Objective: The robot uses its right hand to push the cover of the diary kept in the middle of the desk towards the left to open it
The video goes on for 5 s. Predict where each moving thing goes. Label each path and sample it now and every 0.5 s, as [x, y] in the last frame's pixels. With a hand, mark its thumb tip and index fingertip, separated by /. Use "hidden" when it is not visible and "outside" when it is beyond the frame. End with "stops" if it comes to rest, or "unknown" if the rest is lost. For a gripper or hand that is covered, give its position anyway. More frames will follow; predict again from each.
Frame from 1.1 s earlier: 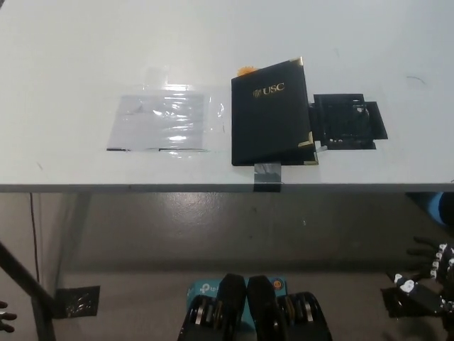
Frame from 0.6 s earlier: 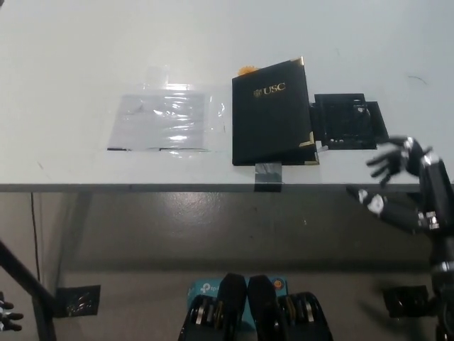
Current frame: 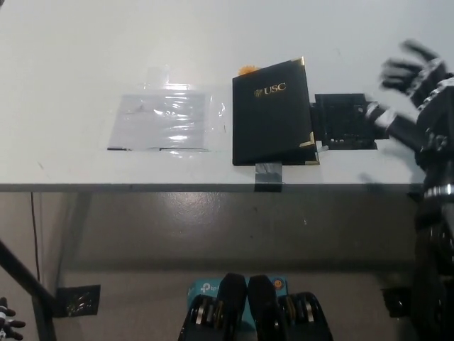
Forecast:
black diary with gold corners: [272, 115] [272, 115] [272, 115] [272, 115] [272, 115] [266, 112] [247, 112] [233, 118] [230, 123] [230, 122] [232, 119]
right robot hand: [362, 102]/[403, 44] [376, 96]/[423, 94] [326, 116]/[356, 111] [305, 130]/[332, 125] [289, 135]/[316, 129] [251, 116]/[283, 112] [198, 127]/[243, 99] [179, 171]/[206, 115] [195, 210]/[182, 146] [207, 215]/[180, 161] [194, 193]/[183, 125]
left robot hand: [4, 300]/[15, 313] [4, 301]/[16, 315] [5, 300]/[17, 314] [9, 300]/[21, 313] [23, 299]/[36, 314] [26, 298]/[40, 313] [25, 297]/[42, 313] stops

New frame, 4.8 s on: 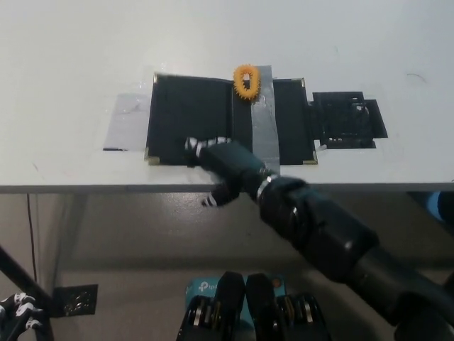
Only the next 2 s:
right robot hand: [203, 203]/[187, 149] [212, 185]/[209, 109] [345, 196]/[361, 147] [420, 241]/[441, 210] [424, 272]/[451, 248]
left robot hand: [23, 295]/[43, 310] [24, 296]/[42, 313] [27, 295]/[41, 313] [26, 295]/[39, 315] [23, 297]/[38, 318]

